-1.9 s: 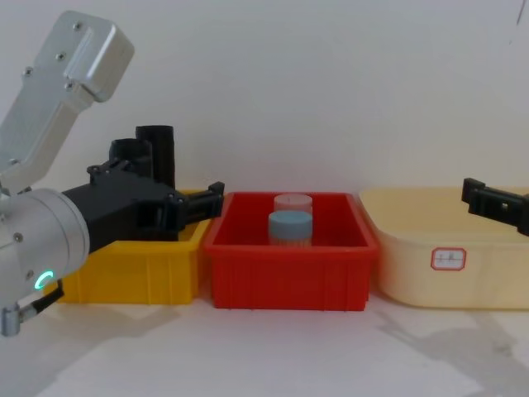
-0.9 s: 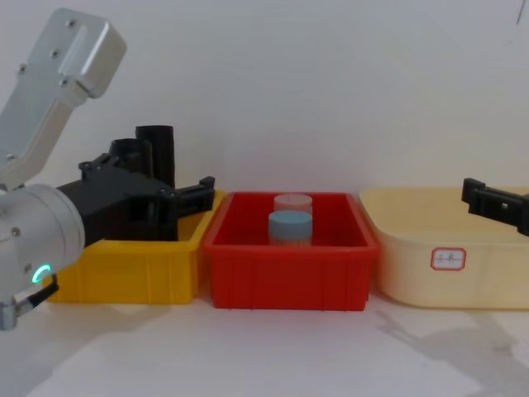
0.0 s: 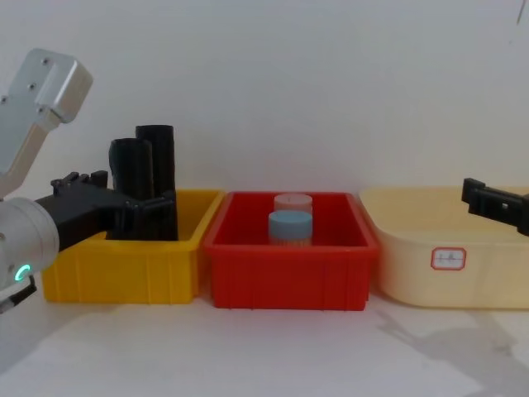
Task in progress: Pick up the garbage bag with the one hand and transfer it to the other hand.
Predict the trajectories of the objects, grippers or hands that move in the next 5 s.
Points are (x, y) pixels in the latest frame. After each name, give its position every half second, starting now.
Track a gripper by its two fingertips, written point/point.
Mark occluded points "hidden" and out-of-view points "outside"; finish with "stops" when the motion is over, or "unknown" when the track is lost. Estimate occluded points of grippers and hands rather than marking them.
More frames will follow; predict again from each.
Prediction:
black garbage bag roll: (132, 208) (132, 208) (132, 208) (132, 208) (132, 208) (132, 208) (149, 174) (165, 140) (224, 99) (293, 94) (360, 119)
robot's left gripper: (107, 174)/(170, 196) (109, 172)/(169, 191) (112, 169)/(171, 187) (108, 165)/(166, 182) (106, 165)/(164, 181) (112, 167)/(165, 181) (124, 151)/(155, 158) (158, 94)/(184, 99) (217, 45)/(240, 48) (290, 37)/(312, 38) (366, 58)/(389, 58)

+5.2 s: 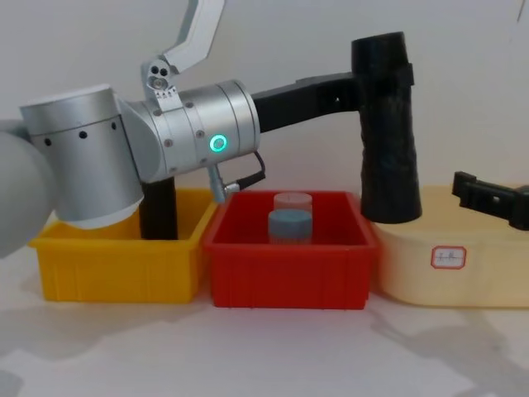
black garbage bag roll: (386, 129) (390, 136) (391, 139) (391, 140) (391, 140) (388, 140) (383, 139) (396, 136) (425, 130) (491, 139) (524, 207)
robot's left gripper: (384, 69)/(406, 69) (390, 79)/(413, 79) (390, 82)/(413, 81) (390, 83)/(413, 82) (390, 83)/(412, 82) (390, 83)/(412, 82) (390, 83)/(412, 82) (388, 83)/(417, 82) (376, 84)/(430, 82) stops
robot's right gripper: (457, 184)/outside (443, 173)/(516, 162) (431, 170)/(503, 158) (393, 177)/(460, 160) (373, 179)/(436, 161) (357, 177)/(417, 159) (350, 174)/(388, 163) (352, 167)/(386, 159) (397, 157)/(430, 149) (472, 143)/(506, 135) (505, 137)/outside

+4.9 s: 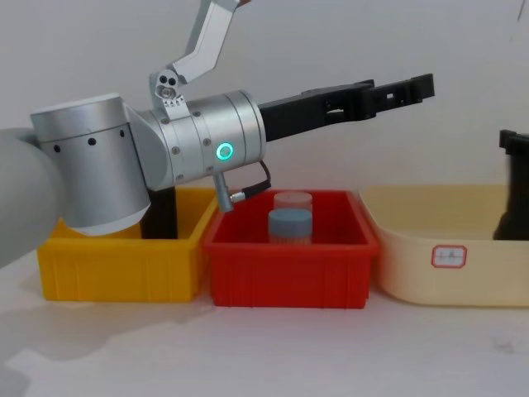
robot's left gripper: (375, 84)/(430, 82) (375, 84)/(430, 82) (361, 82)/(416, 80) (300, 64)/(356, 64) (224, 34)/(282, 38) outside/(219, 11) outside outside stops
robot's right gripper: (502, 137)/outside (510, 137)/outside (486, 98)/outside (420, 75)/(475, 51) (349, 73)/(401, 51) (289, 100)/(339, 81) (264, 158)/(310, 135) (263, 207)/(307, 181) (261, 215)/(304, 189) (254, 219)/(296, 194) (257, 227)/(296, 204)

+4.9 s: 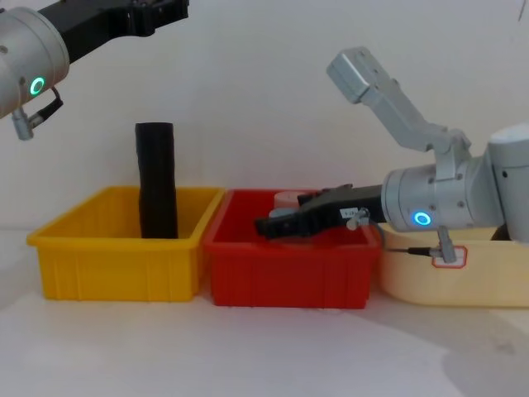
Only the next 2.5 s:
toothpick jar with blue lid: (290, 249) (290, 248) (289, 196) (342, 133) (389, 138) (404, 217)
robot's right gripper: (256, 226)/(297, 202) (265, 226)/(293, 210) (265, 171)/(294, 156) (316, 97)/(347, 83) (370, 109)/(402, 94) (397, 148)/(433, 129)

